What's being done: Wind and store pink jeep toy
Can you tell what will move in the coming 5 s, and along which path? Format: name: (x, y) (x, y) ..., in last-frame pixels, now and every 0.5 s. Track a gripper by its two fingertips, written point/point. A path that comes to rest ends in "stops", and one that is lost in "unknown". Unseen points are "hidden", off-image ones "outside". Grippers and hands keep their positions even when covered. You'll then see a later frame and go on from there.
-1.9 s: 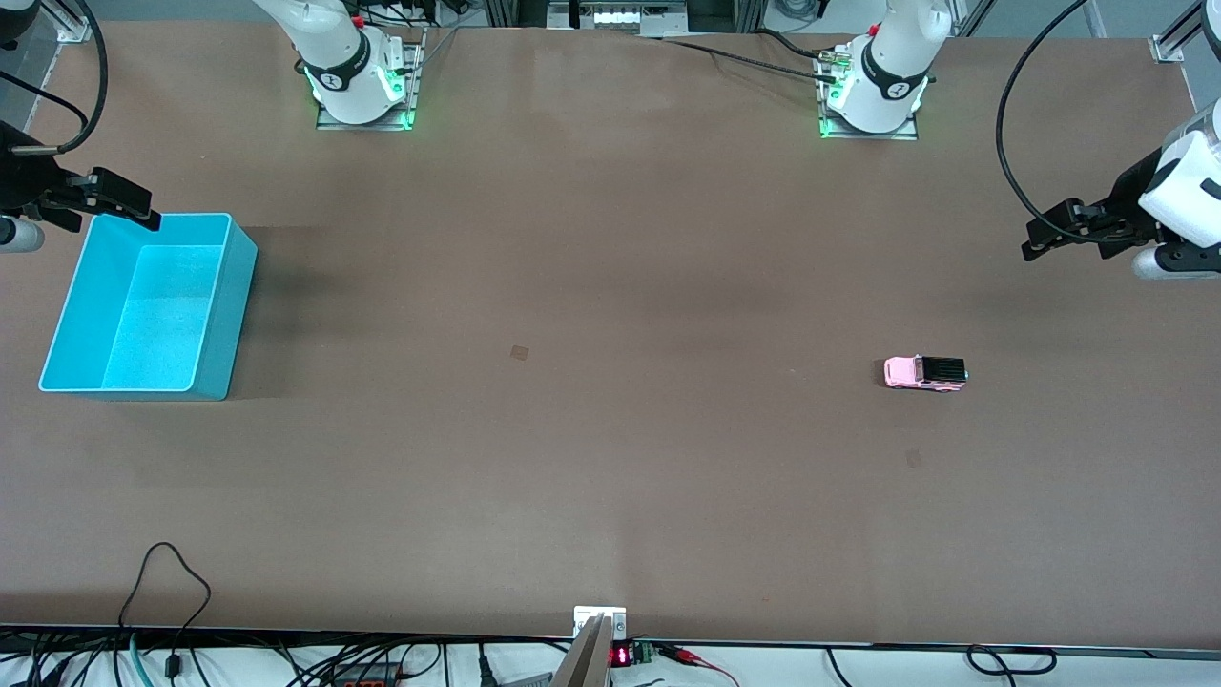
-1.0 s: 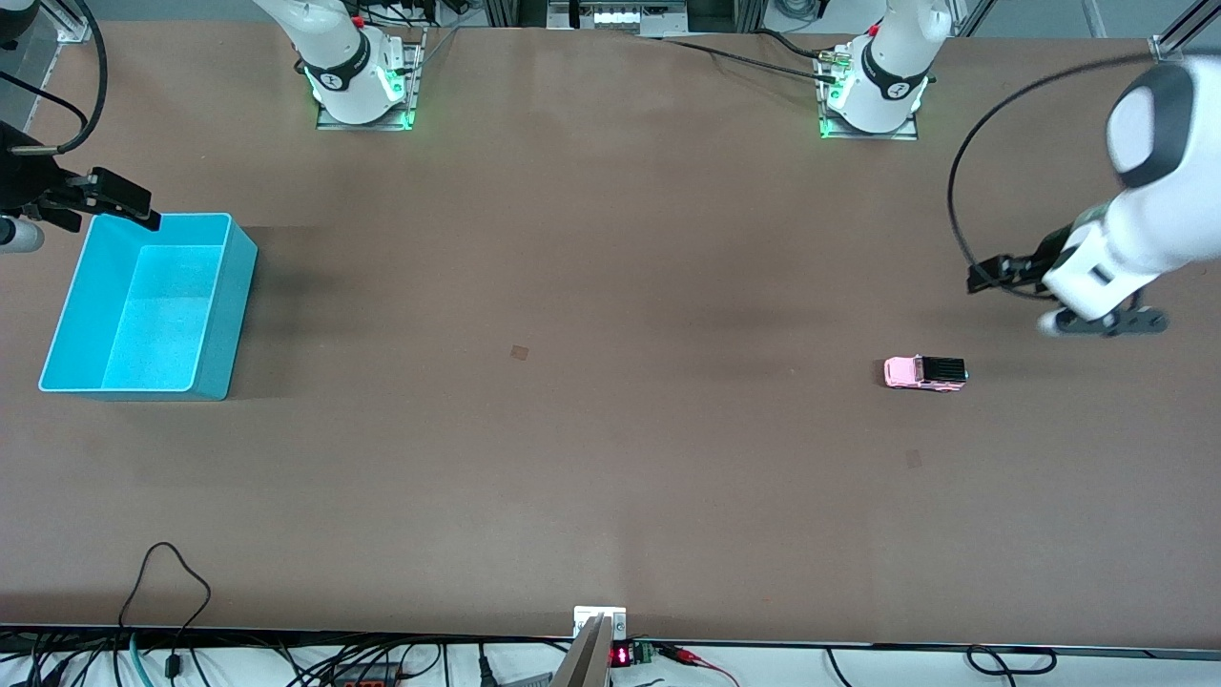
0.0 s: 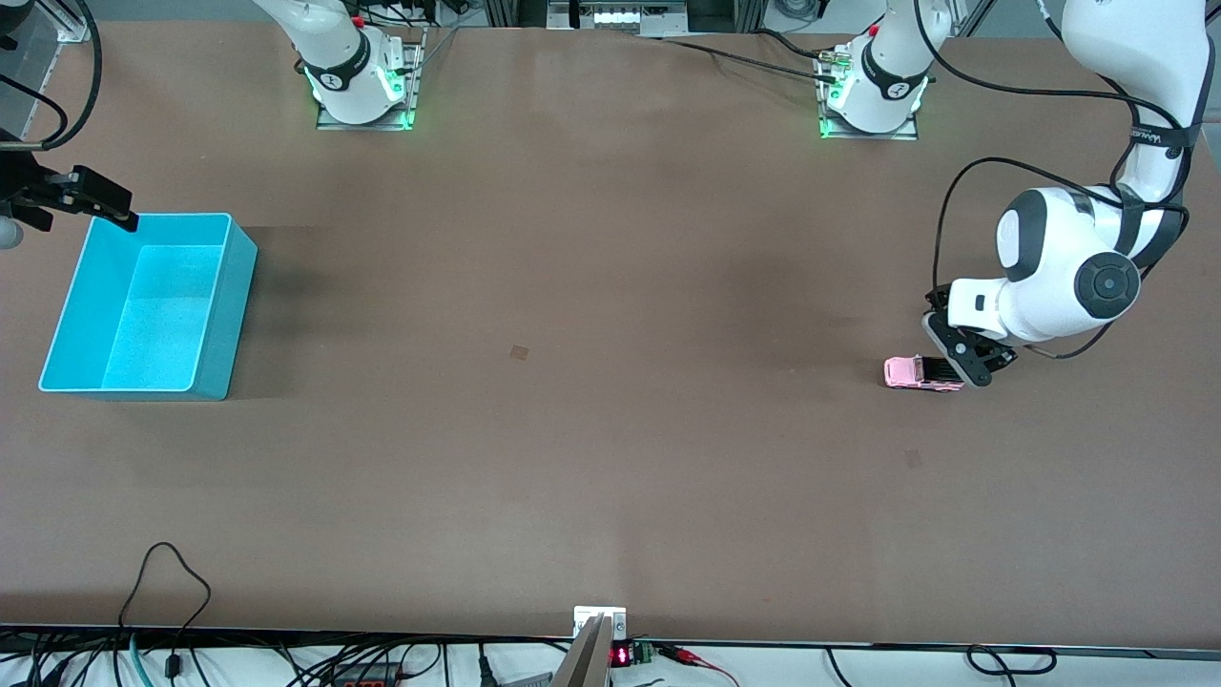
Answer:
robot's left gripper: (930, 314)/(962, 356) (935, 333)/(950, 382) (941, 342)/(951, 391) (935, 349)/(943, 393) (931, 355)/(937, 389) stops

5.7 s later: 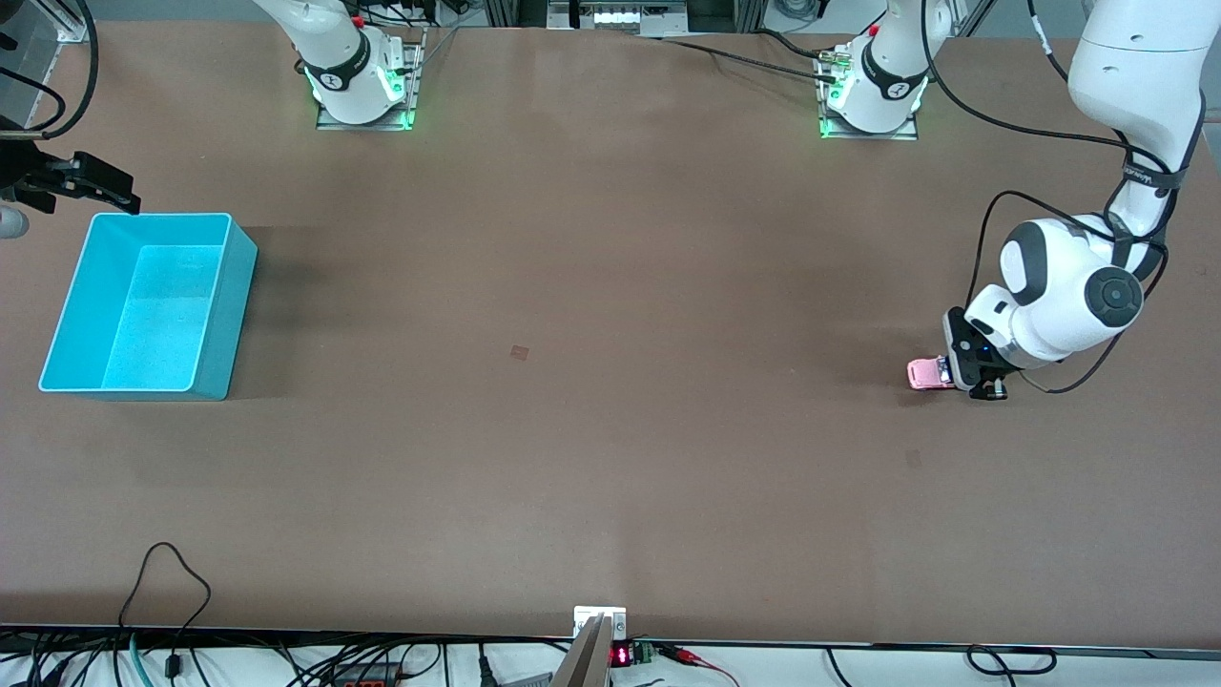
pink toy jeep: (948, 372) (973, 372) (994, 370) (1003, 369) (1011, 367) (978, 370) (899, 377) (808, 384) (714, 392) (619, 399) (547, 403)
robot's left gripper: (953, 359)/(959, 385) (978, 358)/(984, 384) (999, 358)/(1005, 383) (1028, 357)/(1035, 382) (1035, 348)/(1043, 379) (1039, 334)/(1045, 387) (1007, 330)/(1005, 382) (975, 332)/(966, 383) (971, 332)/(962, 383) (957, 333)/(948, 385) (916, 336)/(921, 390)

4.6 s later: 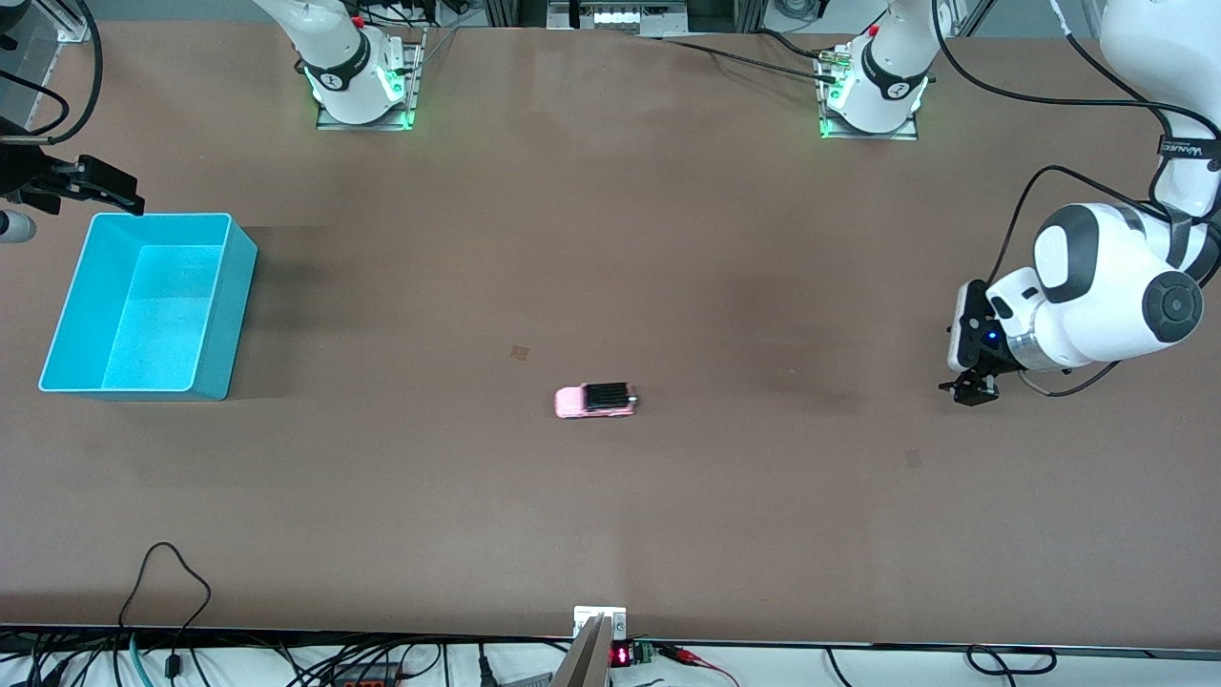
pink toy jeep: (595, 401) (530, 404) (493, 406) (480, 406) (475, 406) (475, 406) (475, 406) (475, 406) (475, 406) (466, 412) (404, 415)
robot's left gripper: (952, 333)/(945, 385) (905, 336)/(915, 389) (906, 352)/(948, 393) (954, 381)/(1014, 396) (1017, 356)/(1082, 358) (1029, 320)/(1095, 319) (1012, 314)/(1080, 314) (1012, 301)/(1080, 301) (1023, 285)/(1092, 285) (1024, 261)/(1094, 261) (1027, 260)/(1098, 260)
robot's right gripper: (61, 207)/(138, 208) (60, 207)/(138, 209) (80, 221)/(154, 220) (192, 280)/(254, 257) (315, 355)/(349, 302) (421, 396)/(432, 343) (453, 416)/(461, 364) (464, 430)/(472, 380) (469, 433)/(476, 384) (477, 425)/(480, 398) (407, 430)/(421, 403)

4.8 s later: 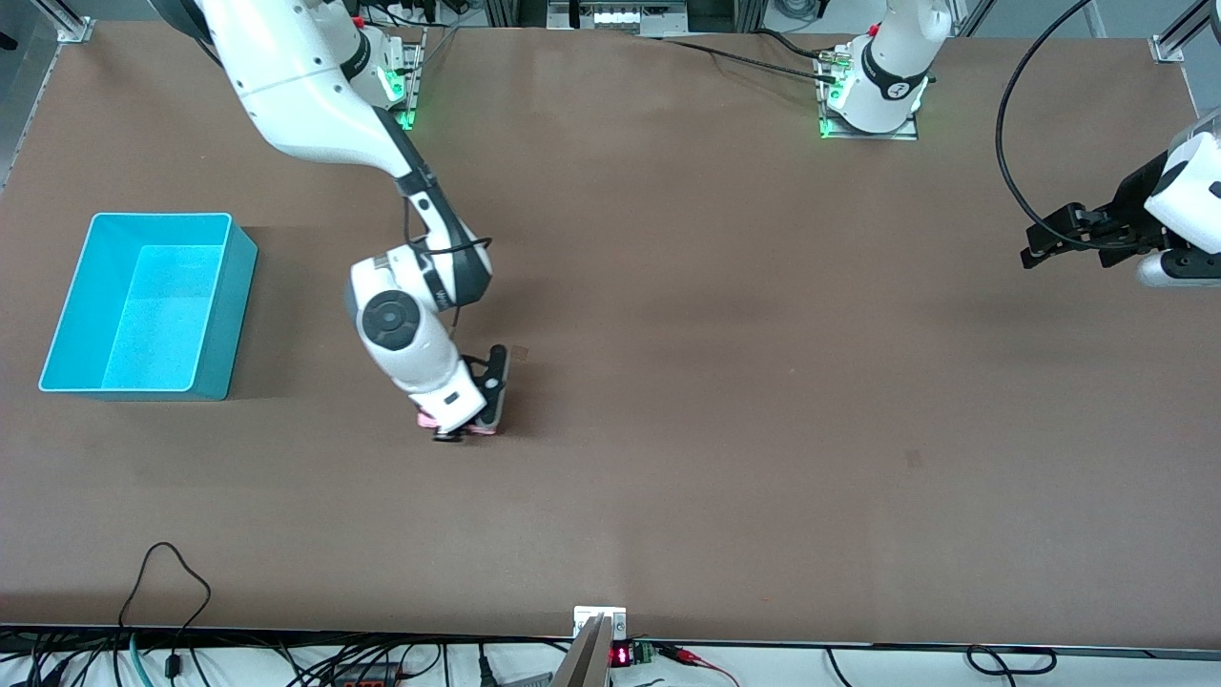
pink toy jeep: (458, 418) (330, 403) (160, 344) (162, 307) (168, 292) (179, 293) (189, 294) stops
robot's left gripper: (1027, 261)/(1098, 260) (1025, 260)/(1096, 260) (1022, 260)/(1093, 260) (1028, 264)/(1099, 264) (1091, 214)/(1166, 210) (1045, 290)/(1114, 286) (1050, 291)/(1121, 289) (1056, 292)/(1128, 289) (1064, 253)/(1137, 249) (1062, 219)/(1136, 217) (1059, 219)/(1133, 217)
robot's right gripper: (462, 432)/(468, 405) (308, 411)/(333, 388) (133, 338)/(167, 327) (119, 305)/(151, 303) (159, 300)/(188, 300) (170, 300)/(199, 299) (155, 303)/(202, 302) (61, 316)/(126, 314) (4, 274)/(84, 261) (7, 220)/(90, 211) (16, 215)/(97, 214)

